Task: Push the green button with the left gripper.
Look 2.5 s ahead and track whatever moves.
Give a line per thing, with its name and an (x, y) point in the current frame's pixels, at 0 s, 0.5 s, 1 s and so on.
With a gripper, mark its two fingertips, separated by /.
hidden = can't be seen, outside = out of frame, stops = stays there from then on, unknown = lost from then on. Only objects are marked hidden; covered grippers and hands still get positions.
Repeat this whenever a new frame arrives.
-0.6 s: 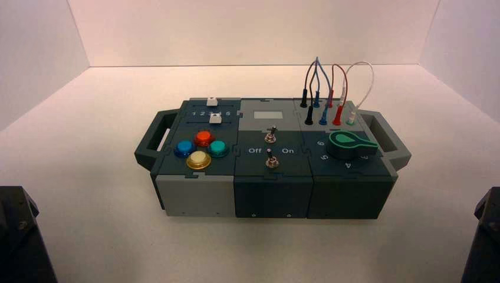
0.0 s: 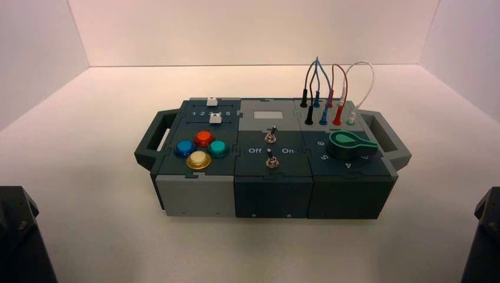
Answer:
left gripper: outside outside outside (200, 88)/(205, 85) (207, 114)/(212, 112) (215, 141)/(220, 139)

